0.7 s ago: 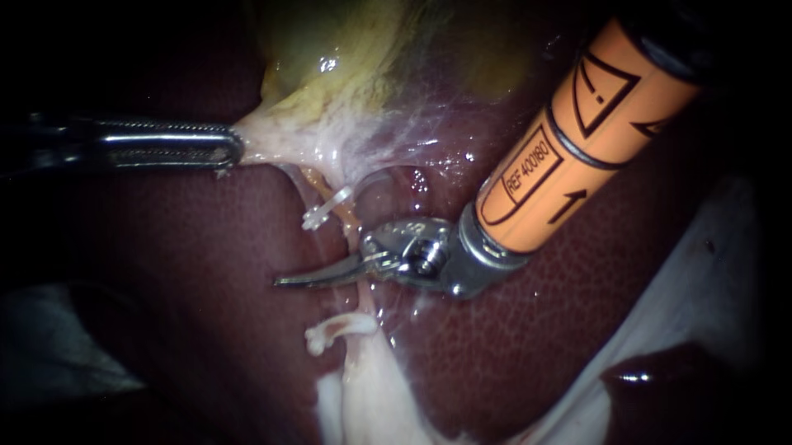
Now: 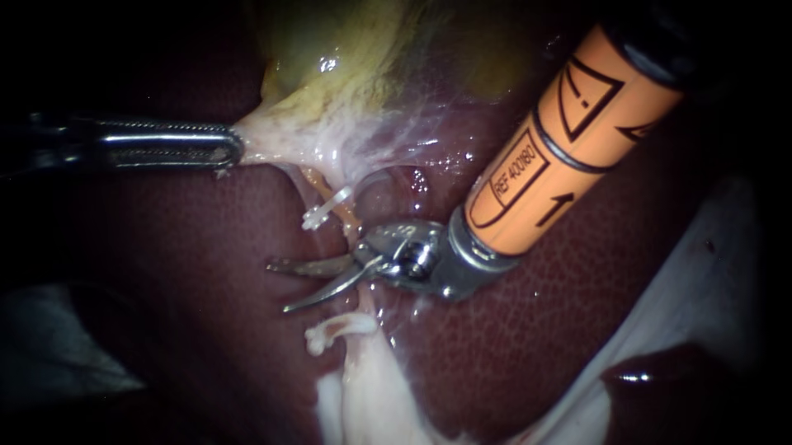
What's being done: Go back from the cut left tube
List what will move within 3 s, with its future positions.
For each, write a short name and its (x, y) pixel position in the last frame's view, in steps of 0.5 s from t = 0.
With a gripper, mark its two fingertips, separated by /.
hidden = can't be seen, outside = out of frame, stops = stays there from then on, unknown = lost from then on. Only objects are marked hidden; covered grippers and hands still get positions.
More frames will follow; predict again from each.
left gripper: (243, 140)/(243, 153) (243, 140)/(243, 154) (243, 141)/(243, 154) (243, 141)/(243, 155) (252, 141)/(252, 155) (265, 142)/(265, 155) (277, 142)/(277, 156)
right gripper (scissors): (266, 267)/(282, 310) (325, 262)/(337, 318) (383, 257)/(391, 326) (448, 236)/(458, 309) (466, 228)/(474, 302) (471, 225)/(478, 299) (475, 222)/(482, 296)

